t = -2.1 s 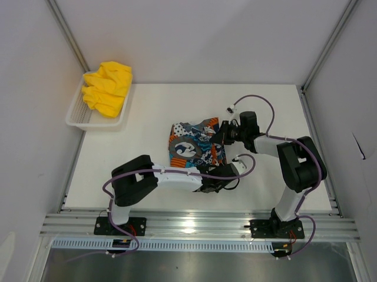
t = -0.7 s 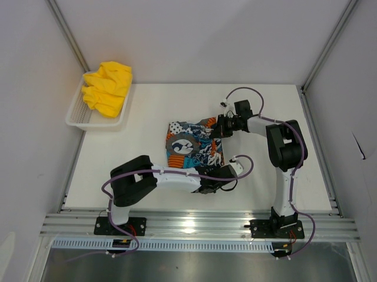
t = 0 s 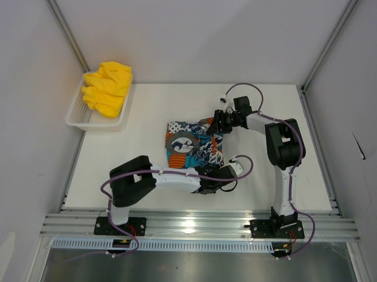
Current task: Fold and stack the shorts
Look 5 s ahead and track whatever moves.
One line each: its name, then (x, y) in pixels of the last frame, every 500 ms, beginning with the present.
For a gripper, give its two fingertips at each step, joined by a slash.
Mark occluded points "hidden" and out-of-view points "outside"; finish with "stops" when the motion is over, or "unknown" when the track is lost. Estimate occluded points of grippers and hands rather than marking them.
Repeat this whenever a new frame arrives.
multicolored patterned shorts: (195, 150) (196, 151) (196, 151) (196, 151) (196, 151) (196, 151) (196, 146) (207, 147) (212, 146) (215, 145) (216, 145)
robot's left gripper: (212, 178)/(215, 181) (206, 166)/(216, 176) (167, 151)/(181, 154) (153, 151)/(167, 150) (148, 152)/(161, 150) (144, 155)/(157, 153) (144, 155)/(157, 153) (149, 154)/(162, 152) (174, 132)/(187, 131) (185, 132)/(197, 131) (187, 134)/(198, 134)
robot's right gripper: (208, 132)/(213, 133) (209, 124)/(222, 125) (216, 130)/(232, 135) (196, 154)/(211, 165) (188, 169)/(199, 184) (188, 163)/(196, 179) (198, 167)/(199, 168) (230, 163)/(230, 163) (237, 142)/(252, 147) (237, 146)/(251, 150) (242, 146)/(250, 148)

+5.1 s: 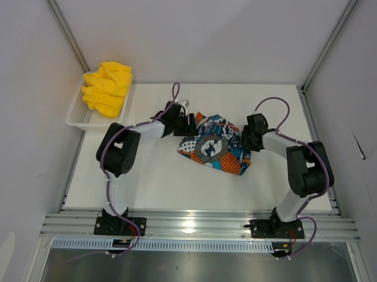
multicolored patterned shorts: (216, 145) (217, 145) (215, 145) (213, 146) (213, 146) (213, 146) (212, 146) (209, 145) stops
robot's left gripper: (187, 134)/(198, 134) (191, 134)/(192, 134) (183, 145)/(191, 144) (176, 133)/(187, 131) (183, 131)/(194, 130) (184, 133)/(195, 133) (190, 134)/(190, 134) (187, 133)/(187, 133) (180, 129)/(191, 128) (170, 146)/(181, 145) (174, 149)/(182, 148)
robot's right gripper: (243, 146)/(250, 148) (246, 146)/(248, 147) (235, 140)/(243, 141) (234, 135)/(246, 137) (228, 135)/(242, 137) (230, 135)/(239, 136) (232, 136)/(236, 136) (234, 136)/(234, 136) (230, 134)/(245, 136) (230, 145)/(246, 147) (236, 153)/(238, 153)

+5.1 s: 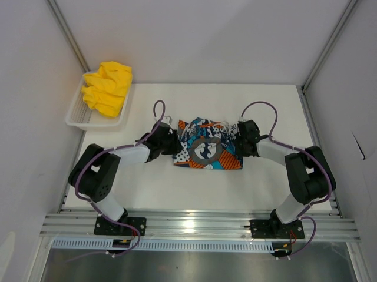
multicolored patterned shorts: (208, 145) (210, 145) (218, 145) (218, 145) (218, 143) (228, 137) (246, 126) (265, 115) (273, 112) stops
robot's left gripper: (174, 149)/(182, 148) (176, 150)/(180, 150) (173, 148)/(183, 147) (165, 148)/(176, 146) (160, 153)/(171, 151) (159, 153)/(170, 152) (160, 154)/(170, 153) (161, 154)/(172, 153) (163, 156)/(173, 156) (158, 155)/(172, 154) (143, 138)/(161, 131)
robot's right gripper: (237, 153)/(238, 154) (240, 153)/(240, 153) (245, 148)/(257, 149) (227, 136)/(242, 136) (203, 151)/(218, 149) (219, 142)/(234, 141) (238, 131)/(252, 131) (253, 120)/(267, 120) (264, 118)/(279, 117) (262, 110)/(280, 111) (227, 110)/(247, 112)

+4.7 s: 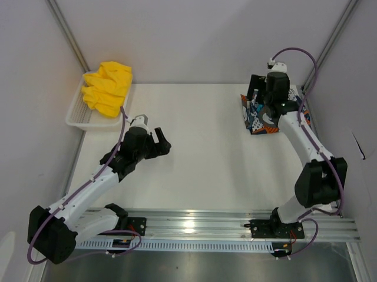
yellow shorts: (108, 88) (108, 88) (108, 88) (109, 89) (110, 86) (114, 73) (142, 111) (160, 131) (163, 134) (158, 132) (163, 133)
robot's left gripper: (152, 149)/(169, 145) (121, 124)/(136, 110) (104, 120)/(109, 101) (106, 101)/(108, 83) (110, 86)/(110, 86) (109, 51)/(109, 51) (126, 77)/(126, 77) (161, 124)/(178, 114) (143, 124)/(161, 115) (144, 162)/(162, 156) (161, 168)/(178, 169)
robot's right gripper: (250, 93)/(271, 96) (219, 140)/(236, 141) (209, 144)/(227, 143) (212, 142)/(230, 141) (212, 143)/(231, 142) (210, 144)/(229, 143) (211, 142)/(230, 141) (207, 144)/(225, 141) (182, 159)/(195, 152) (168, 143)/(179, 142) (192, 143)/(192, 143)

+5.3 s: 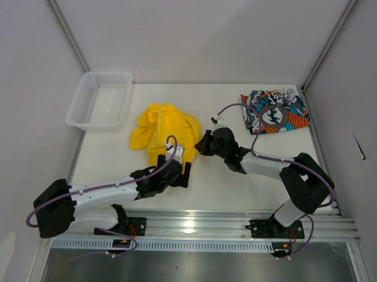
yellow shorts: (167, 134) (169, 135) (174, 143) (182, 156) (184, 160) (199, 150) (189, 158) (182, 158) (177, 157) (172, 155) (168, 152)
robot's left gripper: (171, 170)/(188, 175) (173, 163)/(188, 166) (186, 170)/(186, 170) (195, 190)/(195, 190) (192, 198)/(192, 198) (169, 160)/(169, 160) (145, 148)/(145, 148) (134, 146)/(134, 146) (125, 148)/(125, 148) (122, 148)/(122, 148) (118, 148)/(118, 148)
robot's right gripper: (196, 145)/(196, 145) (197, 148)/(197, 148) (197, 151)/(197, 151) (200, 148)/(212, 147) (207, 145)/(207, 145) (225, 124)/(225, 124) (205, 168)/(218, 165) (214, 160)/(228, 160) (207, 184)/(221, 178) (207, 181)/(220, 173) (211, 165)/(211, 165)

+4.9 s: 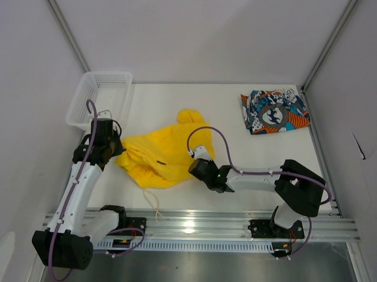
yellow shorts: (168, 153) (168, 152) (168, 152) (168, 152) (167, 152) (167, 152) (166, 152) (165, 152) (165, 152) (165, 151) (184, 146)
robot's left gripper: (118, 148)/(118, 148) (118, 148)/(118, 148) (119, 148)/(119, 148) (120, 148)/(120, 148) (120, 148)/(120, 148) (123, 147)/(123, 147) (119, 148)/(119, 148) (118, 148)/(118, 148) (118, 148)/(118, 148) (120, 148)/(120, 148) (137, 148)/(137, 148)
robot's right gripper: (210, 172)/(212, 171) (212, 146)/(214, 145) (209, 164)/(220, 166) (205, 163)/(216, 165) (207, 162)/(207, 162) (198, 134)/(198, 134) (192, 169)/(196, 167) (193, 179)/(201, 174) (183, 183)/(190, 178) (187, 177)/(187, 177) (237, 135)/(237, 135)

